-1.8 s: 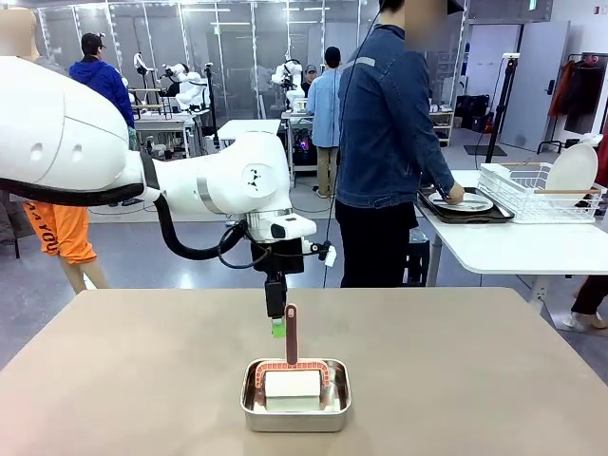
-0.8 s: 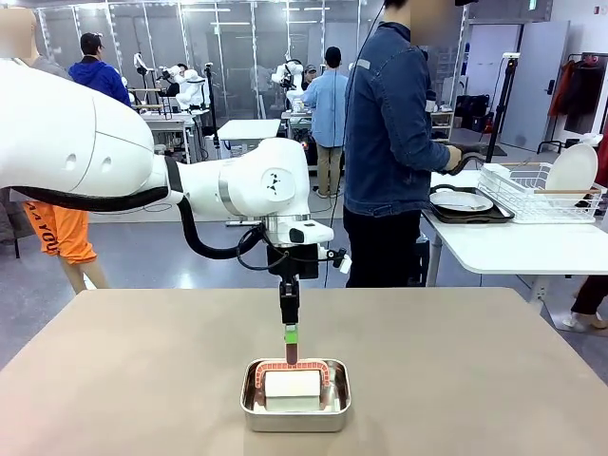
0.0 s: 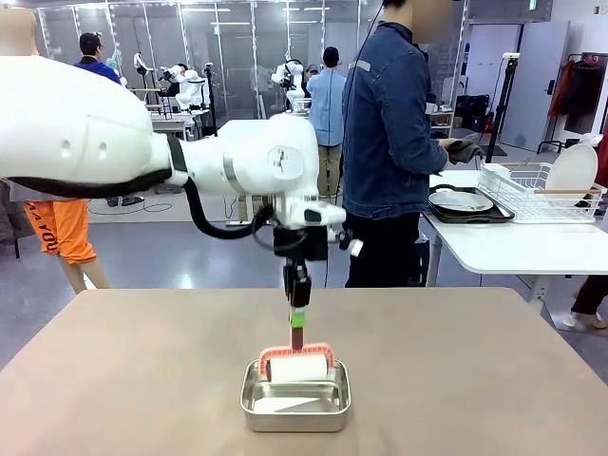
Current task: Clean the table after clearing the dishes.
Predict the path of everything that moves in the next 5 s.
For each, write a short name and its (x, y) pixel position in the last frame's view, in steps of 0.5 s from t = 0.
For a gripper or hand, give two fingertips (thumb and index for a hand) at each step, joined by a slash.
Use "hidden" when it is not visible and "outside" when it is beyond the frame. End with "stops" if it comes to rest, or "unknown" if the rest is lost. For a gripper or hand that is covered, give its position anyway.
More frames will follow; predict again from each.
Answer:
pink lint roller: (296, 350) (275, 276) (218, 287) (221, 281) (215, 320) (215, 326) (203, 331) (166, 333) (121, 333) (82, 327) (63, 316)
dark gray cloth: (462, 151) (459, 147) (454, 145) (448, 144) (445, 135) (434, 158) hidden (448, 158) (458, 165) (465, 169) (462, 162)
metal spoon: (465, 151) (465, 149) (463, 149) (457, 148) (476, 134) (507, 160) (517, 174) stops
metal fork: (458, 205) (458, 205) (458, 205) (458, 205) (458, 205) (458, 205) (458, 205) (457, 195) (457, 180) (461, 173) (461, 167)
hand on the left: (451, 155)/(449, 163) (451, 150)/(448, 160) (449, 152)/(447, 162) (450, 147)/(448, 156) (470, 141)/(471, 148) (506, 159)/(503, 166) (480, 191)/(473, 197) (470, 189)/(462, 196) (467, 171)/(461, 180) (461, 164)/(457, 174) (462, 162)/(458, 172)
hand on the right: (455, 140)/(459, 145) (447, 138)/(453, 142) (439, 139)/(447, 142) outside outside outside outside outside outside outside outside
robot's left gripper: (298, 326)/(297, 322) (272, 247)/(264, 247) (208, 262)/(200, 267) (210, 257)/(203, 260) (201, 296)/(195, 300) (200, 304)/(195, 309) (187, 314)/(181, 319) (147, 317)/(143, 323) (101, 315)/(96, 321) (67, 303)/(60, 307) (50, 287)/(41, 289)

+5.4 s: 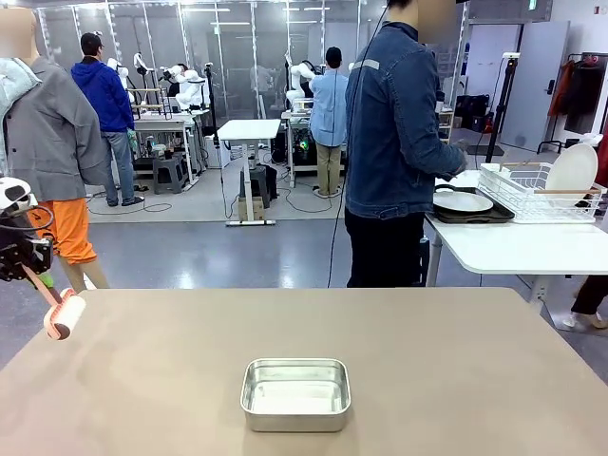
pink lint roller: (59, 307) (60, 310) (60, 311) (124, 273) (206, 278) (245, 323) (255, 334) (272, 350) (284, 367) (290, 373) (290, 369)
white plate: (461, 201) (461, 201) (461, 201) (461, 201) (462, 196) (464, 183) (471, 180) (476, 175) (479, 177) (485, 178) (526, 149)
dark gray cloth: (456, 155) hidden hidden hidden hidden (469, 166) (480, 179) (472, 164) (479, 174) (485, 177) (467, 173)
metal fork: (458, 162) (484, 153) (496, 159) (493, 165) stops
hand on the left: (465, 160)/(461, 170) (492, 149)/(489, 159) (500, 154)/(497, 163) (477, 184)/(473, 193) (466, 197)/(469, 205) (468, 180)/(476, 185) (481, 178)/(496, 184) (470, 175)/(471, 183) (470, 173)/(469, 181) (476, 177)/(474, 184) (513, 154)/(507, 165)
robot's left gripper: (48, 283)/(39, 286) (49, 287)/(40, 289) (49, 287)/(40, 289) (107, 240)/(100, 237) (223, 256)/(221, 248) (257, 312)/(260, 302) (256, 314)/(258, 304) (273, 326)/(275, 316) (285, 352)/(286, 343) (290, 354)/(292, 346) (290, 349)/(291, 340)

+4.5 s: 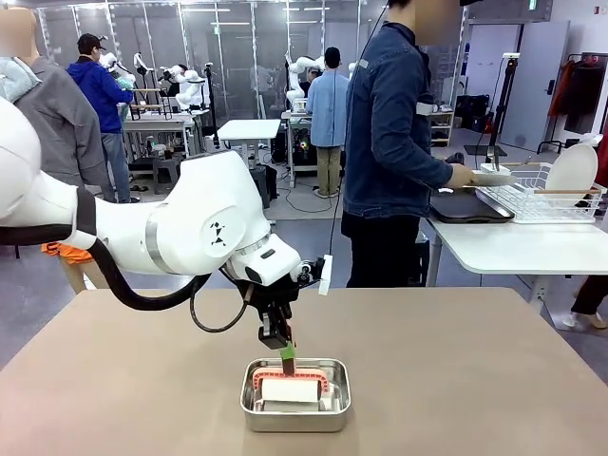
white plate: (485, 178) (526, 149) (555, 163) (554, 178) (559, 176) stops
dark gray cloth: (485, 177) (467, 173) (445, 173) hidden (433, 173) (436, 178) (432, 184) stops
hand on the left: (476, 177)/(474, 184) (513, 154)/(507, 165) (562, 145)/(556, 160) (571, 149)/(572, 164) (542, 171)/(532, 187) (434, 235)/(427, 243) (417, 231)/(408, 238) (406, 237)/(395, 244) (397, 235)/(388, 242) (326, 245)/(320, 253) (251, 254)/(246, 262)
hand on the right: outside outside outside outside outside (429, 167)/(431, 175) outside outside (403, 211)/(399, 221) (381, 226)/(381, 236) (354, 250)/(355, 259)
robot's left gripper: (290, 354)/(292, 346) (290, 349)/(291, 340) (283, 345)/(288, 316) (284, 337)/(290, 304) (285, 337)/(291, 304) (285, 337)/(291, 304) (275, 309)/(275, 278) (199, 249)/(187, 247) (145, 233)/(152, 256) (107, 234)/(124, 263) (29, 250)/(63, 270)

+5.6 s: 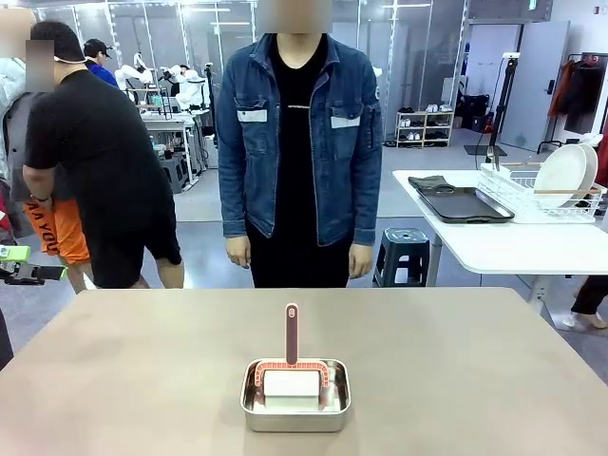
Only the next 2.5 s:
hand on the left: (249, 259)/(245, 268) (263, 271)/(260, 281) (244, 272)/(241, 283) (238, 274)/(235, 284) stops
hand on the right: (351, 269)/(351, 278) (367, 279)/(369, 289) (353, 280)/(356, 289) (340, 280)/(344, 288) stops
robot's left gripper: (29, 257)/(62, 272) (29, 256)/(61, 271) (28, 250)/(57, 269) outside/(7, 263) stops

